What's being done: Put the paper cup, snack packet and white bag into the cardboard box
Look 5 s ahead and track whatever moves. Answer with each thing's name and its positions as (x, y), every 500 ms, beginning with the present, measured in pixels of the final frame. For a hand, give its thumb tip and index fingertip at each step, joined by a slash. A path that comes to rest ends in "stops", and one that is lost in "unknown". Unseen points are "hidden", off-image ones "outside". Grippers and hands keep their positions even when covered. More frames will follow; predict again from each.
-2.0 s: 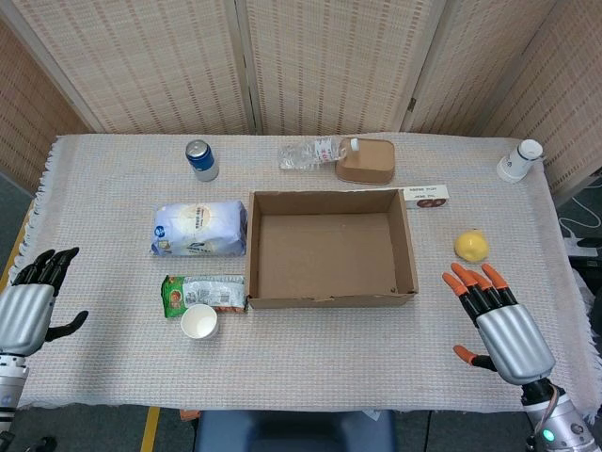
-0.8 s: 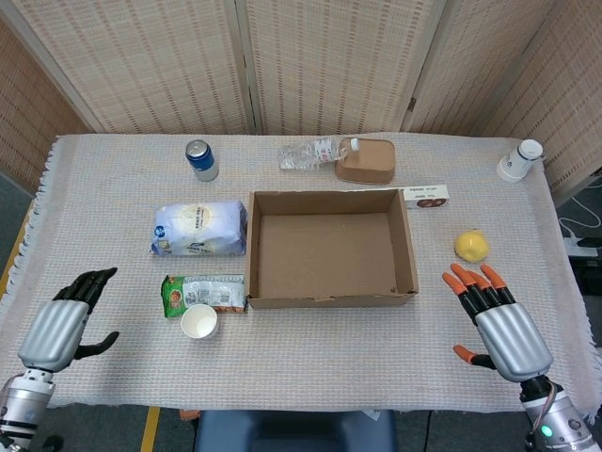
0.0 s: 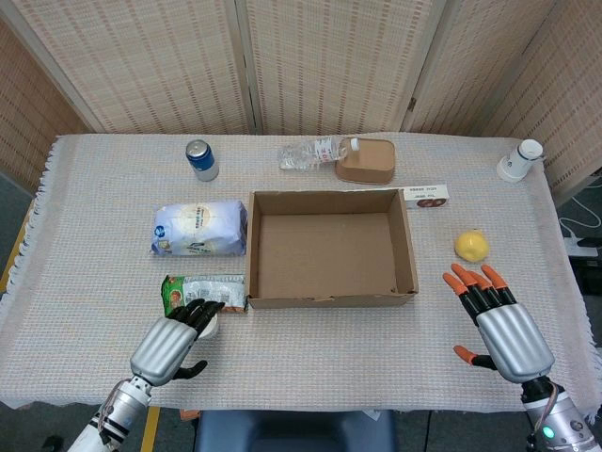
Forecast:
white paper cup: (199, 322) (199, 322) (199, 322) (199, 322) (199, 322) (199, 329) (179, 304) (193, 259) (272, 245) (311, 227) (311, 270)
left robot hand: (206, 363)/(224, 304) (208, 342)/(229, 288) (201, 344)/(224, 290) (201, 345)/(222, 299) (199, 343)/(215, 305) (199, 345)/(211, 311) (177, 320)/(189, 284) (191, 277)/(205, 237) (269, 261)/(286, 222) (306, 244)/(330, 182) (238, 236)/(254, 169)
right robot hand: (455, 347)/(444, 274) (457, 346)/(447, 272) (457, 346)/(446, 272) (458, 345)/(448, 271) (459, 344)/(450, 269) (459, 343)/(450, 269) (460, 342)/(451, 269) (461, 341)/(453, 268) (465, 338)/(458, 264) stops

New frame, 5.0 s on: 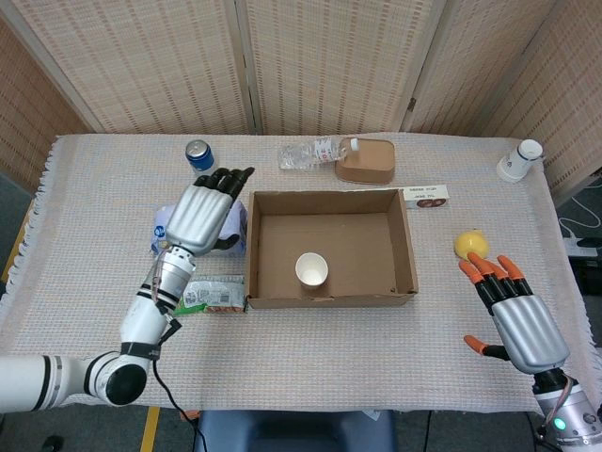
green snack packet: (203, 295) (203, 295) (203, 295) (203, 295) (203, 295) (203, 295) (202, 296) (196, 300) (183, 290) (181, 243) (259, 225)
left robot hand: (238, 236)/(254, 169) (134, 294)/(144, 235) (168, 318)/(180, 266) (183, 319)/(196, 269) (190, 315)/(203, 265) (198, 315)/(212, 266) (201, 314)/(213, 271) (191, 312)/(198, 284) (170, 302)/(180, 274) (158, 261)/(172, 225) (237, 243)/(251, 202)

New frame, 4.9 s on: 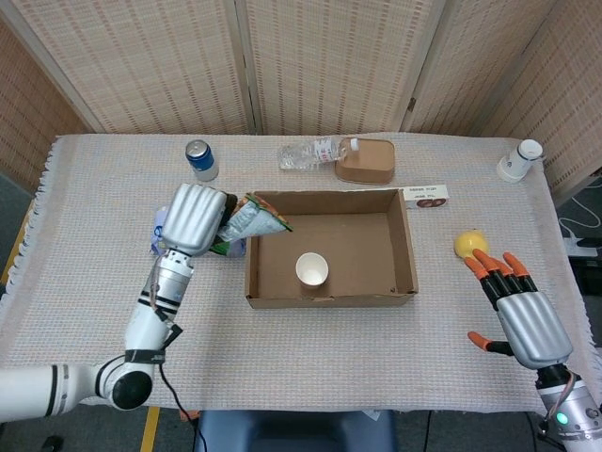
white paper cup: (311, 270) (311, 270) (311, 270) (303, 256) stops
green snack packet: (245, 224) (319, 227) (319, 235) (301, 230) stops
white and pale blue bag: (199, 229) (199, 229) (199, 229) (199, 229) (199, 229) (199, 229) (199, 229) (199, 229) (199, 228) (189, 213) (199, 176)
left robot hand: (222, 242)/(236, 201) (299, 247)/(309, 208) (309, 246)/(325, 181) (277, 230)/(286, 167) (221, 234)/(231, 175) (189, 242)/(201, 186) (193, 249)/(207, 197) (190, 250)/(205, 199) (184, 249)/(196, 200) (172, 234)/(181, 189) (179, 202)/(187, 150)

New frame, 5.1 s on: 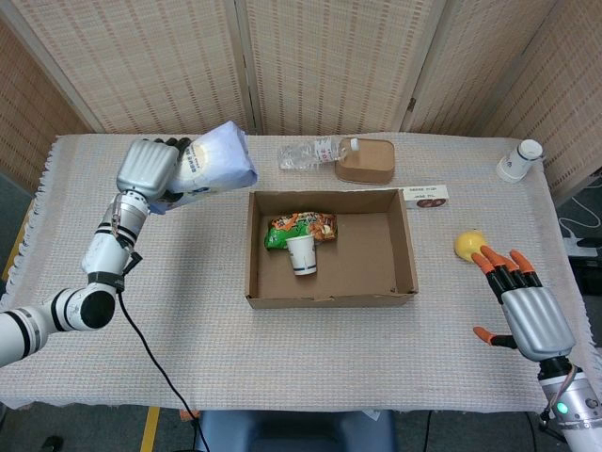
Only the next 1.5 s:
white and pale blue bag: (202, 169) (305, 188) (324, 214) (340, 216)
left robot hand: (182, 195)/(190, 141) (279, 218)/(289, 160) (296, 237)/(315, 180) (274, 226)/(290, 164)

